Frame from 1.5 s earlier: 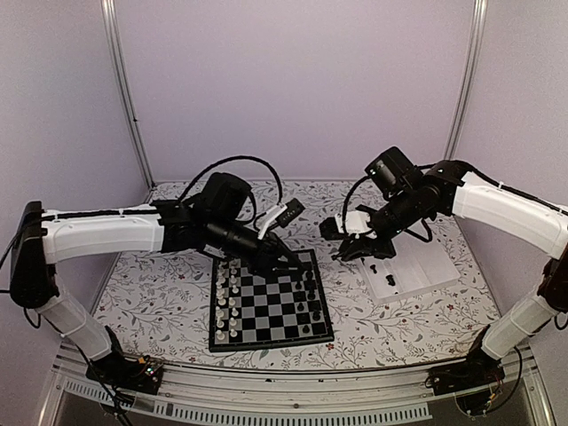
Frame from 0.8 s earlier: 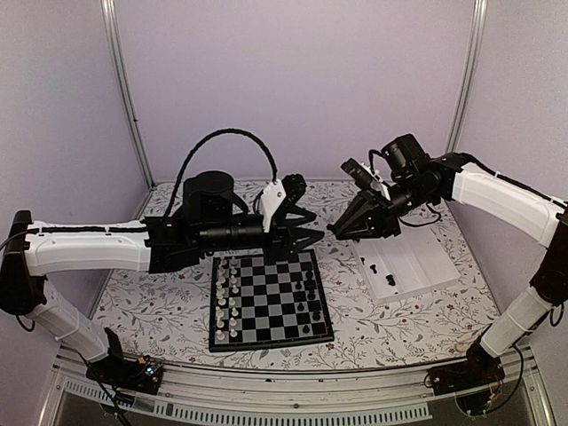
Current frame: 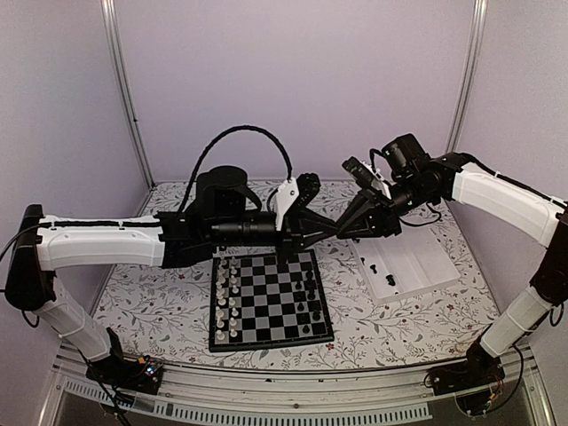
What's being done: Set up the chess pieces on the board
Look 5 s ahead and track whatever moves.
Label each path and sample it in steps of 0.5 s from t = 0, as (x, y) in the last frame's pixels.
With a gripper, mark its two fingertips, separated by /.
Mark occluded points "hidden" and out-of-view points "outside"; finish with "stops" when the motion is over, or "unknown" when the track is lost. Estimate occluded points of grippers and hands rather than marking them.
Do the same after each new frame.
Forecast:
black chess pawn: (335, 229) hidden hidden hidden hidden hidden hidden (303, 319) stops
robot's left gripper: (334, 227)/(335, 231) (325, 246)/(326, 249) (324, 314)/(325, 317) (320, 323)/(320, 327) (318, 327)/(318, 330) (320, 322)/(321, 330) (334, 281)/(337, 293) (336, 228)/(347, 240) (329, 228)/(341, 238) (321, 223)/(333, 233) (318, 225)/(330, 233)
robot's right gripper: (338, 234)/(335, 230) (371, 229)/(367, 217) (384, 244)/(384, 232) (385, 244)/(384, 231) (385, 245)/(384, 233) (385, 245)/(384, 233) (387, 233)/(389, 225) (386, 231)/(390, 224) (363, 241)/(367, 233) (357, 246)/(361, 238) (359, 243)/(360, 242)

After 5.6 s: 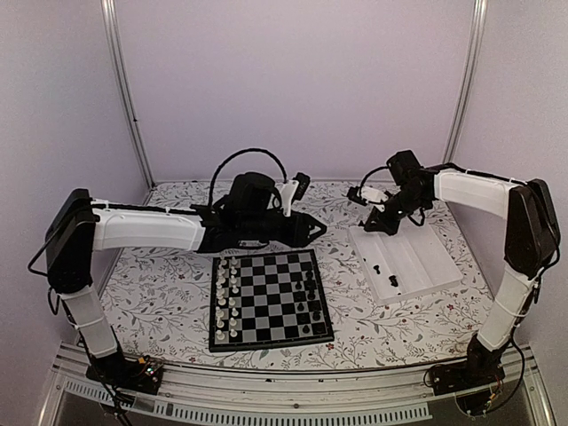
black chess rook: (363, 225) (337, 238) (337, 238) (337, 238) (338, 240) (327, 238) (325, 213) (335, 197) (340, 194) (343, 193) (337, 195)
robot's left gripper: (314, 226)/(325, 229) (328, 231)/(338, 234) (327, 232)/(337, 233) (329, 236)/(335, 235) (331, 238)/(334, 238) (321, 237)/(324, 236) (318, 206)/(320, 206) (329, 190)/(331, 189) (335, 192)/(337, 191) (338, 192)/(339, 191) (326, 204)/(331, 203)
robot's right gripper: (366, 229)/(367, 227) (339, 245)/(339, 243) (338, 241)/(338, 239) (337, 243)/(338, 240) (339, 246)/(339, 243) (350, 223)/(354, 211) (356, 188)/(357, 191) (347, 189)/(346, 194) (346, 191)/(345, 195) (344, 193)/(344, 195) (343, 187)/(344, 187)

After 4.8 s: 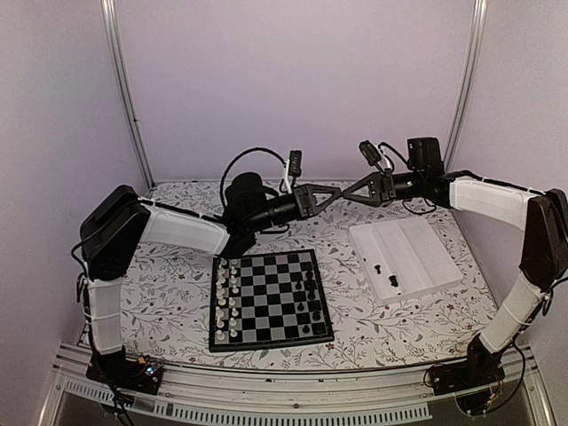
black chess rook: (343, 193) (325, 197) (311, 213) (305, 239) (306, 250) (304, 255) stops
robot's left gripper: (337, 193)/(340, 192) (293, 205)/(301, 205) (250, 213)/(262, 216) (241, 223)/(254, 225) (240, 225)/(252, 227) (240, 226)/(253, 228) (241, 228)/(254, 230) (243, 230)/(255, 232) (244, 232)/(256, 235) stops
robot's right gripper: (344, 195)/(343, 196) (337, 179)/(338, 179) (309, 214)/(310, 212) (306, 239)/(307, 237) (307, 252)/(308, 250) (305, 257)/(306, 252) (303, 259)/(306, 251) (296, 253)/(299, 246) (297, 255)/(298, 253) stops

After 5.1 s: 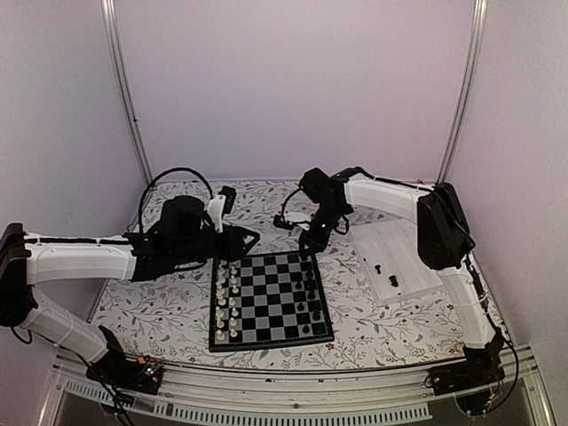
black chess pawn: (378, 269) (378, 269) (378, 269) (378, 269) (378, 269) (378, 270) hidden (377, 257) stops
robot's left gripper: (246, 234)/(258, 236) (249, 232)/(261, 234) (268, 205)/(280, 209) (307, 199)/(319, 208) (310, 207)/(321, 215) (311, 210)/(322, 219) (308, 220)/(319, 228) (307, 221)/(318, 229) stops
robot's right gripper: (301, 257)/(303, 254) (299, 250)/(303, 241) (354, 224)/(358, 216) (387, 262)/(389, 256) (382, 264)/(383, 259) (392, 289)/(392, 276) (394, 283)/(394, 272) (377, 265)/(378, 257) (378, 258)/(380, 249) (374, 258)/(377, 250) (377, 263)/(380, 256)

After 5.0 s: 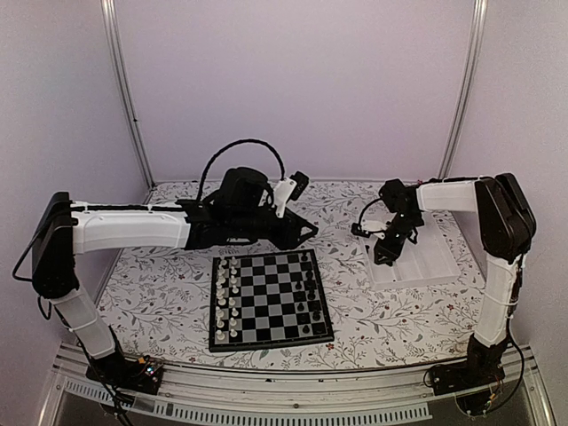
black chess pawn: (378, 260) (376, 249) (374, 237) (370, 231) (366, 226) (361, 239) (355, 261) (354, 293) (355, 336) (351, 359) (346, 347)
robot's left gripper: (306, 225)/(317, 232) (306, 224)/(317, 231) (310, 222)/(321, 231) (338, 218)/(347, 231) (354, 214)/(362, 228) (366, 218)/(372, 229) (368, 222)/(371, 228) (365, 222)/(369, 231) (330, 206)/(342, 225) (300, 222)/(313, 238) (283, 218)/(296, 228)
robot's right gripper: (378, 262)/(381, 255) (377, 263)/(380, 259) (377, 243)/(379, 242) (367, 223)/(367, 224) (367, 222)/(367, 224) (367, 222)/(367, 224) (368, 223)/(367, 226) (368, 223)/(367, 227) (368, 215)/(368, 215) (382, 224)/(385, 204) (372, 314)/(368, 298)

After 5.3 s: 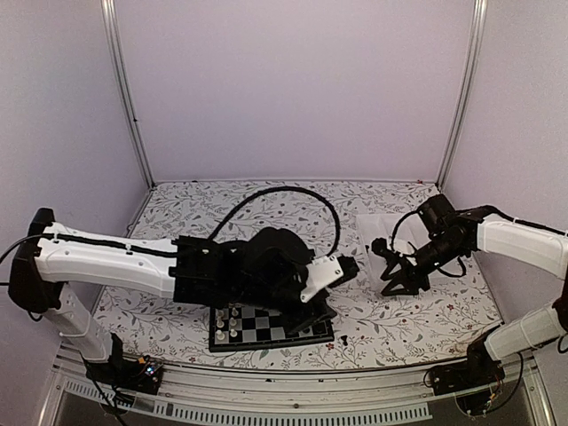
black chess pawn: (343, 339) (352, 348) (357, 358) hidden hidden hidden (367, 351) (367, 351) (367, 351) (362, 343) (354, 330)
robot's left gripper: (326, 295)/(334, 314) (347, 328)/(348, 347) (340, 341)/(342, 360) (350, 344)/(350, 362) (359, 348)/(358, 362) (357, 343)/(358, 355) (338, 341)/(341, 354) (317, 325)/(323, 339) (314, 324)/(321, 337) (306, 314)/(314, 327) (317, 282)/(330, 296)
robot's right gripper: (384, 293)/(383, 278) (407, 272)/(410, 257) (407, 277)/(410, 262) (406, 279)/(409, 264) (405, 281)/(409, 267) (407, 289)/(408, 274) (397, 339)/(389, 318) (383, 354)/(374, 337) (375, 357)/(368, 344) (369, 351)/(367, 347) (350, 276)/(349, 272)

